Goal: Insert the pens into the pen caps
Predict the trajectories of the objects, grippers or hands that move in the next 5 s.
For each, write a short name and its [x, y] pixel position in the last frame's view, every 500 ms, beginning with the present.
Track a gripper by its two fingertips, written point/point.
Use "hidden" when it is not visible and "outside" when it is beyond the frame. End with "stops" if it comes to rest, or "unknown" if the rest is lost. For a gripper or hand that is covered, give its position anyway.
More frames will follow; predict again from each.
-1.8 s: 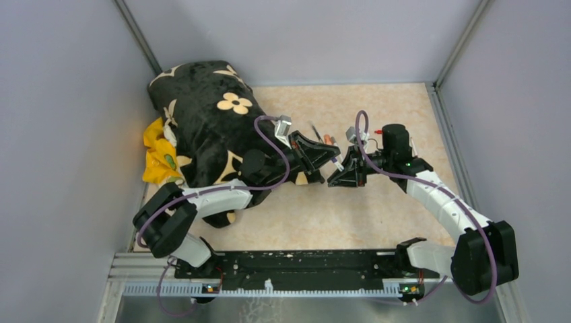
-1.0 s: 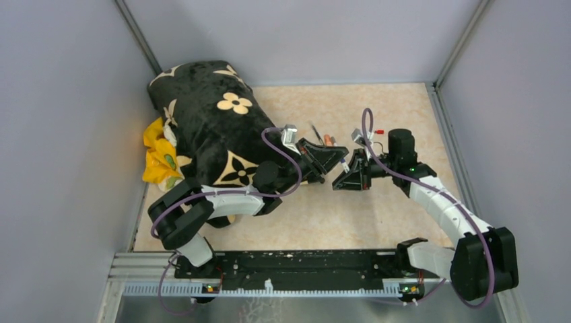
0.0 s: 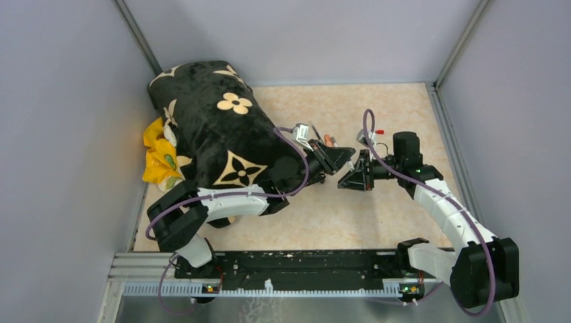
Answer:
robot's left gripper: [355, 154]/[357, 154] [356, 163]/[357, 163] [356, 163]/[357, 163] [351, 174]/[356, 177] [339, 183]/[348, 191] [342, 174]/[349, 182] [338, 153]/[345, 159] [343, 145]/[349, 151] [349, 144]/[351, 146] stops
robot's right gripper: [337, 182]/[337, 181] [340, 184]/[339, 183] [338, 185]/[338, 184] [336, 183]/[336, 182] [336, 183]/[336, 181] [336, 173]/[336, 171] [335, 173]/[335, 171] [335, 173]/[335, 171] [335, 173]/[335, 171] [336, 171]/[336, 169] [337, 168]/[337, 166]

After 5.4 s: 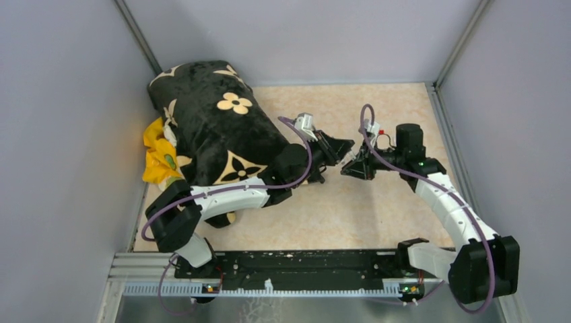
white pen with blue cap: [353, 156] [356, 158] [358, 159] [357, 161] [361, 162] [361, 163] [360, 165] [360, 158] [362, 151] [358, 158] [355, 159]
robot's left gripper: [353, 145]/[355, 145] [358, 144]/[360, 144] [358, 151]/[360, 151] [358, 152]/[360, 153] [360, 155]/[362, 156] [362, 159]/[364, 159] [365, 164]/[367, 164] [358, 190]/[360, 191] [336, 211]/[346, 220] [321, 155]/[333, 173] [341, 140]/[348, 154]
robot's right gripper: [341, 169]/[341, 168] [339, 169]/[340, 168] [341, 174]/[341, 173] [344, 173]/[344, 172] [343, 177]/[344, 175] [347, 178]/[348, 177] [349, 177]/[350, 176] [346, 166]/[347, 164] [344, 162]/[344, 160] [339, 172]/[338, 170] [336, 173]/[336, 171]

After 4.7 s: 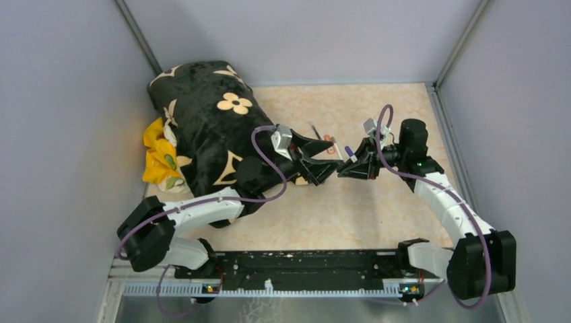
robot's left gripper: [333, 143]/[342, 160] [346, 140]/[351, 150] [352, 145]/[352, 145] [349, 145]/[349, 145] [358, 144]/[358, 144] [359, 144]/[359, 144] [356, 151]/[356, 151] [361, 156]/[361, 156] [353, 162]/[355, 166] [334, 160]/[339, 173] [328, 182]/[332, 200]

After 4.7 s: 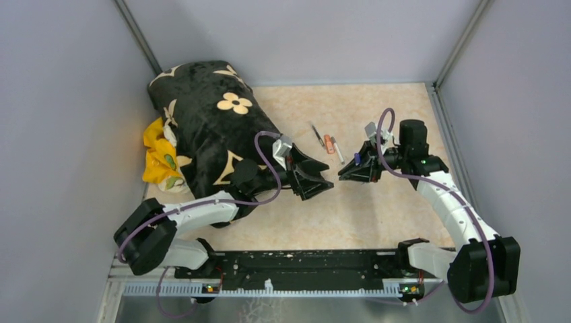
white pen with blue cap: [358, 165] [361, 154] [362, 145] [354, 148] [347, 150] stops
uncapped white pen: [395, 145] hidden hidden hidden [395, 145] [395, 145] [395, 145] [395, 145] [396, 145] [395, 139] [367, 147]
robot's left gripper: [329, 167]/[334, 184] [323, 179]/[330, 197] [299, 180]/[311, 198] [296, 182]/[308, 199] [296, 182]/[307, 199] [298, 182]/[308, 201] [298, 184]/[308, 202] [298, 185]/[309, 203] [297, 187]/[308, 204] [306, 190]/[312, 208] [325, 164]/[332, 177]
robot's right gripper: [338, 176]/[338, 174] [345, 150]/[346, 149] [348, 145]/[349, 145] [345, 149]/[348, 149] [345, 149]/[350, 149] [364, 137]/[377, 131] [391, 147]/[401, 146] [395, 151]/[400, 151] [397, 150]/[397, 150] [394, 137]/[395, 137] [358, 147]/[359, 147]

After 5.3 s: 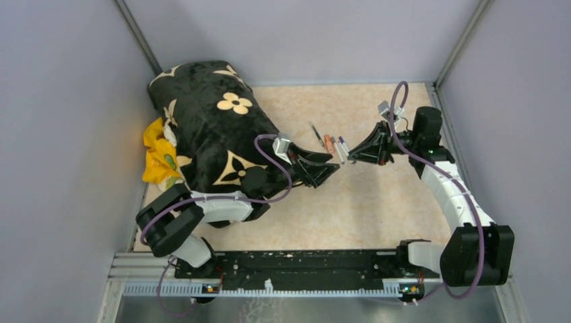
uncapped white pen: [347, 153] [341, 156] [330, 163] [313, 177] [297, 190] [297, 190] [297, 190] [296, 190] [294, 191] [286, 189] [280, 188]
small black pen cap: [391, 159] [391, 159] [391, 159] hidden hidden hidden hidden [381, 160] [351, 177] hidden hidden
robot's left gripper: [332, 155]/[339, 165] [335, 146]/[340, 152] [334, 151]/[334, 151] [305, 172]/[305, 172] [298, 182]/[298, 182] [298, 182]/[298, 182] [298, 182]/[298, 182] [297, 184]/[297, 184] [294, 183]/[294, 183] [285, 180]/[285, 180] [280, 181]/[280, 181]
robot's right gripper: [347, 155]/[347, 155] [341, 160]/[341, 159] [340, 166]/[340, 154] [357, 157]/[369, 149] [388, 158]/[396, 156] [390, 159]/[397, 157] [389, 159]/[393, 158] [384, 160]/[385, 160] [347, 179]/[348, 178] [331, 219]/[330, 217] [317, 213]/[316, 211]

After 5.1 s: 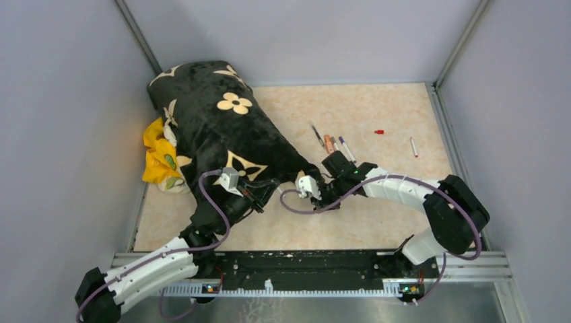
uncapped white pen: [279, 187] [278, 188] [284, 189] [291, 190] [308, 176] [325, 160] [336, 155] [343, 156] [352, 155] [361, 152] [362, 151]
robot's left gripper: [278, 181]/[278, 181] [277, 180]/[277, 180] [279, 181]/[279, 181] [288, 182]/[288, 182] [311, 160]/[311, 160] [330, 149]/[330, 149] [332, 145]/[332, 145] [321, 141]/[330, 153] [309, 166]/[321, 170] [329, 195]/[341, 188] [324, 207]/[328, 204]
robot's right gripper: [317, 209]/[317, 208] [319, 200]/[320, 199] [317, 202]/[324, 199] [327, 189]/[331, 172] [332, 190]/[329, 167] [326, 174]/[323, 162] [324, 167]/[323, 165] [331, 167]/[330, 166] [350, 163]/[350, 162] [356, 159]/[356, 159] [358, 157]/[358, 156]

